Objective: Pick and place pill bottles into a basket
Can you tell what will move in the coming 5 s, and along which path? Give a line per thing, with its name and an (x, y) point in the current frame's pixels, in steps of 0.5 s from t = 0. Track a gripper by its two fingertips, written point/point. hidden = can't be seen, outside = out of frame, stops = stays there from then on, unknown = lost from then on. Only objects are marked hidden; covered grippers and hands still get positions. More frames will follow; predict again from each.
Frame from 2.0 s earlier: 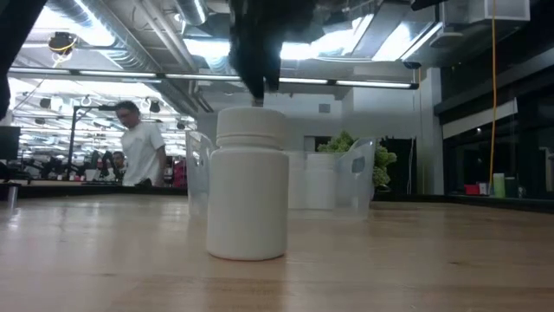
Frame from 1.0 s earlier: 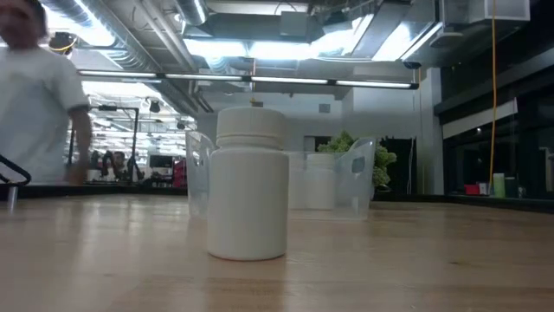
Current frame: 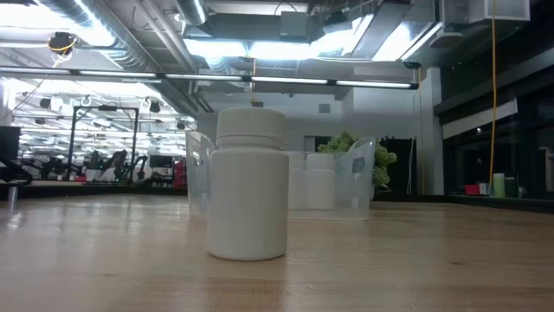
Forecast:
white pill bottle: hidden hidden hidden (84, 179) (84, 179) (84, 179) (84, 179) (84, 179) (85, 179) (94, 162) (138, 82)
robot's left gripper: outside outside outside outside outside (46, 159)/(55, 170) (106, 156)/(123, 174) (73, 187)/(88, 212) (89, 175)/(101, 193) (86, 178)/(91, 189) (116, 113)/(125, 114)
robot's right gripper: outside outside outside outside outside outside outside outside/(403, 1) stops

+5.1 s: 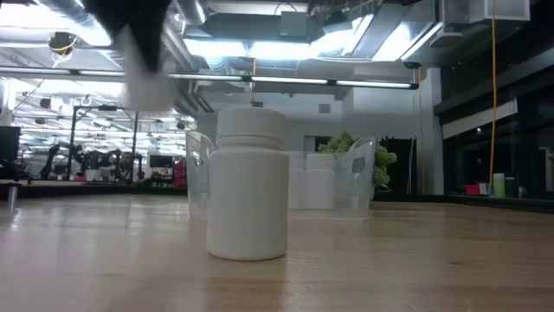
white pill bottle: (147, 66) (251, 36) (292, 88) (278, 138) (275, 163) hidden hidden hidden hidden hidden hidden
robot's left gripper: (142, 81)/(154, 75) (248, 50)/(258, 35) (287, 96)/(295, 84) (273, 146)/(277, 143) (278, 163)/(281, 164) (273, 156)/(282, 154) (287, 95)/(302, 94) outside outside outside outside
robot's right gripper: outside/(403, 2) (404, 7)/(404, 9) (407, 13)/(407, 15) (407, 11)/(406, 15) (407, 10)/(406, 15) (407, 10)/(406, 15) (405, 30)/(403, 33) (407, 33)/(386, 32) (353, 8)/(337, 2) outside (301, 9)/outside

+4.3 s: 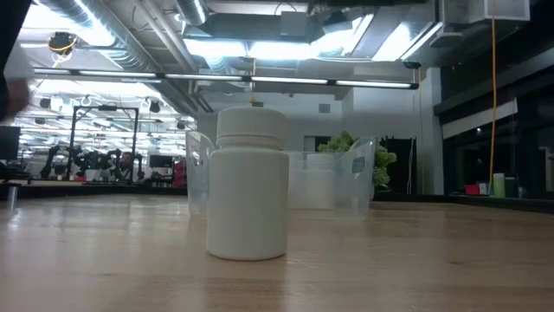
white pill bottle: (320, 181) (320, 181) (320, 181) (320, 181) (320, 181) (320, 181) (320, 181) (320, 181) (332, 180) stops
robot's right gripper: (325, 1)/outside (299, 2)/outside (335, 13)/(309, 3) (348, 63)/(308, 48) (307, 115)/(263, 100) (306, 156)/(260, 143) (300, 183)/(253, 169) (285, 180)/(239, 161) (294, 195)/(246, 179) (292, 207)/(248, 193) (286, 199)/(256, 190)

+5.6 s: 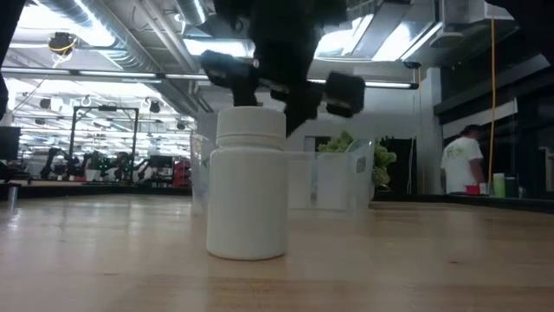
white pill bottle: hidden (239, 67) (239, 40) hidden hidden hidden hidden hidden hidden hidden hidden
robot's right gripper: (264, 155)/(235, 146) (235, 91)/(214, 84) (222, 37)/(214, 36) (231, 2)/(228, 7) outside outside outside outside outside outside outside

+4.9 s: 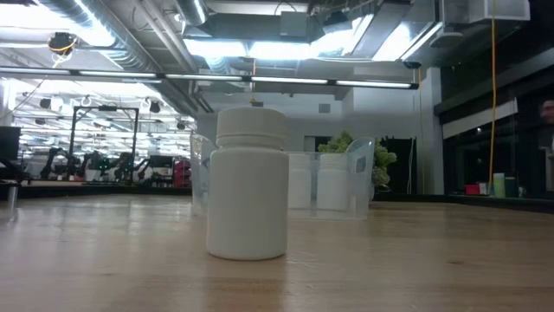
robot's left gripper: outside outside outside outside outside (276, 10)/outside (271, 23)/(278, 9) (279, 25)/(285, 11) (283, 19)/(289, 5) (284, 17)/(290, 2) (281, 22)/(291, 2)
robot's right gripper: outside outside outside outside outside (287, 10)/(277, 23) outside outside outside outside outside

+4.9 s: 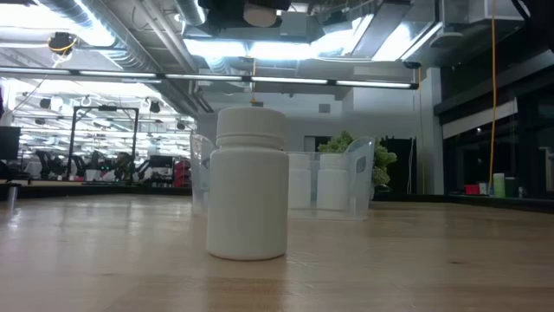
white pill bottle: (261, 9) hidden (284, 0) (274, 31) (265, 61) (255, 92) (300, 31) hidden (274, 48) (259, 67) (236, 115)
robot's left gripper: (282, 20)/(289, 6) (265, 52)/(278, 30) (222, 0)/outside outside outside outside outside outside outside outside outside
robot's right gripper: outside outside outside (230, 35)/(226, 46) (201, 68)/(201, 78) (242, 80)/(238, 90) (285, 29)/(280, 40) outside outside/(307, 3) (243, 34)/(242, 48) (230, 101)/(231, 109)

